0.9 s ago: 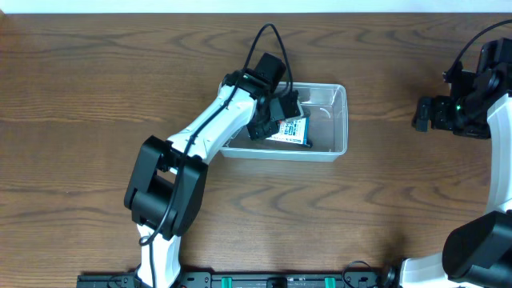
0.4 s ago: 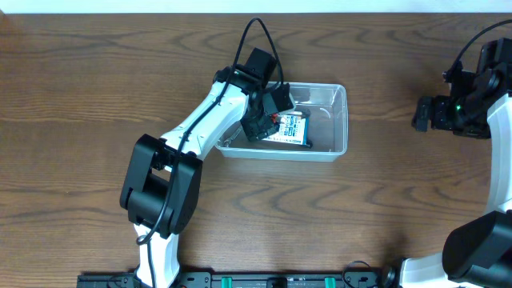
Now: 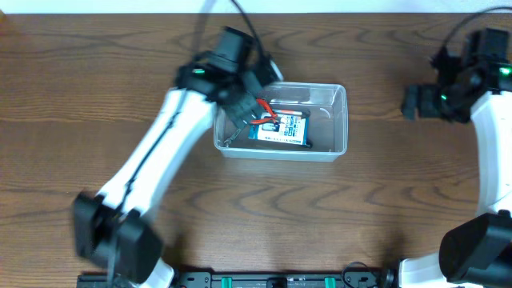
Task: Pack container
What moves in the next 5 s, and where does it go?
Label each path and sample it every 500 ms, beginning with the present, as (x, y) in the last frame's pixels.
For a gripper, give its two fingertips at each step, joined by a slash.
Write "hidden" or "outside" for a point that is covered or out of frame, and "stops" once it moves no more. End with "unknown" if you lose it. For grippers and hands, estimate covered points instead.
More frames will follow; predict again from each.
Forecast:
robot's left gripper: (227, 70)/(248, 105) (104, 61)/(153, 78) (107, 144)/(158, 154) (115, 169)/(163, 177) (115, 169)/(163, 177) (115, 169)/(163, 177) (115, 169)/(163, 177) (115, 169)/(164, 177) (115, 169)/(164, 177) (115, 169)/(164, 177) (118, 176)/(167, 183)
robot's right gripper: (399, 104)/(442, 105) (370, 84)/(415, 74) (396, 136)/(449, 133) (404, 179)/(455, 183) (403, 195)/(454, 198) (414, 197)/(468, 204) (397, 162)/(447, 164) (365, 162)/(408, 158) stops

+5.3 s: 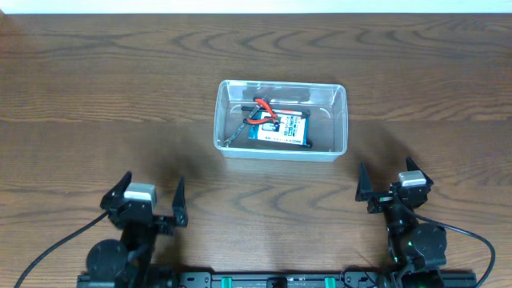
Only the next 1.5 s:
robot's left gripper: (133, 171)/(180, 177) (138, 156)/(183, 158) (143, 161)/(186, 163) (145, 160)/(187, 163)

